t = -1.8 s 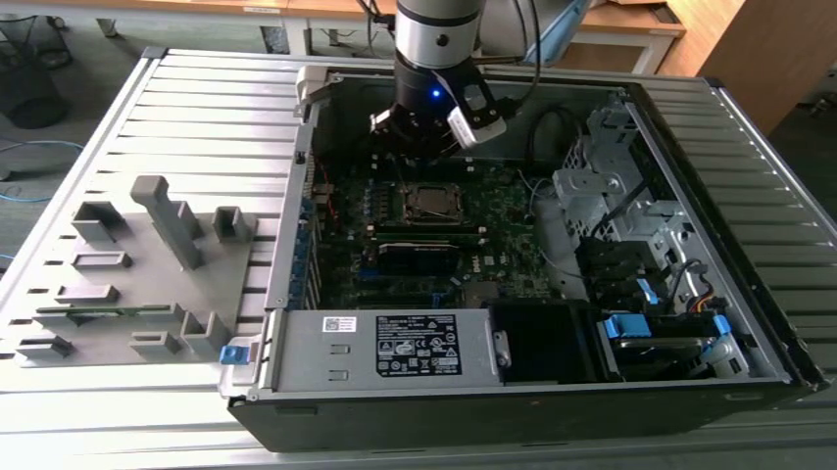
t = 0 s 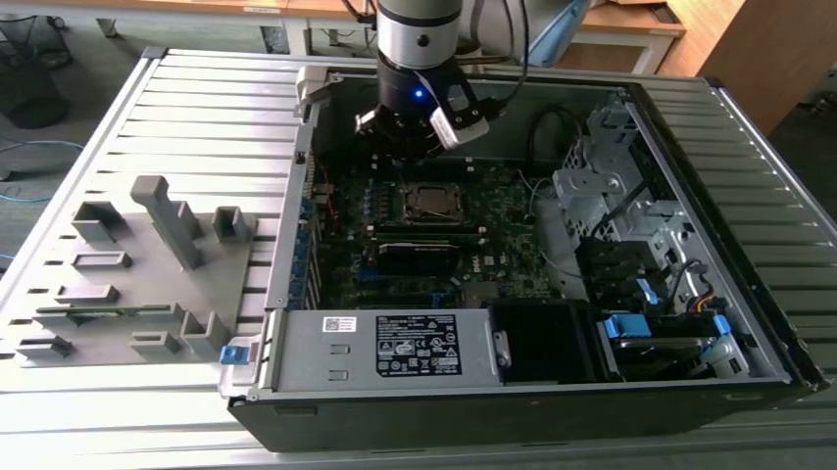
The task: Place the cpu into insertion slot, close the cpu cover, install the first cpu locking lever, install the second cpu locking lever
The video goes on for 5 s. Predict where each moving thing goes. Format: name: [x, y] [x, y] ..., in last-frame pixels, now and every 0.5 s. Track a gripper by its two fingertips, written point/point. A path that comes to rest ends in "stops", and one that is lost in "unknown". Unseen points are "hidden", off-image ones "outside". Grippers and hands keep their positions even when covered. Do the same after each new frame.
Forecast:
gripper: [410, 180]/[410, 180] [406, 180]/[405, 180] [402, 180]/[401, 180] [401, 180]/[400, 180] [401, 177]/[400, 177] [401, 175]/[400, 175] [400, 175]/[400, 175] [396, 176]/[395, 176] [394, 172]/[394, 172] stops

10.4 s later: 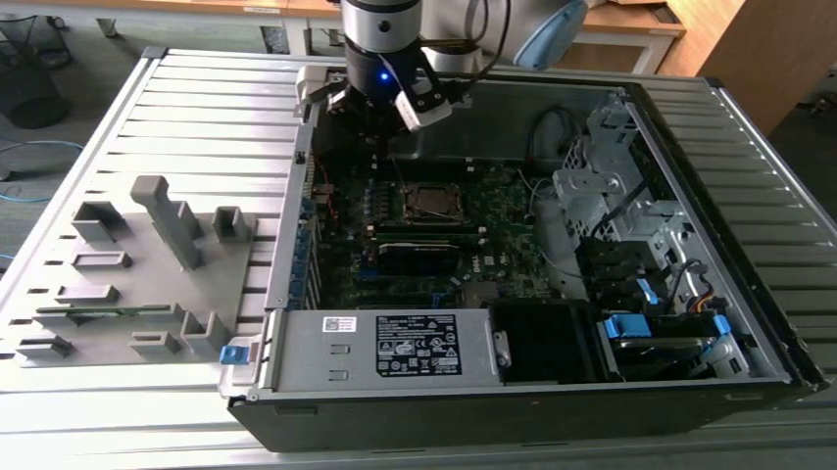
metal CPU locking lever: [398, 167] [400, 167] [402, 166] [406, 166] [421, 170] stops
gripper: [385, 156]/[384, 156] [390, 156]/[389, 156] [396, 157]/[396, 157] [404, 157]/[403, 157] [411, 157]/[410, 157] stops

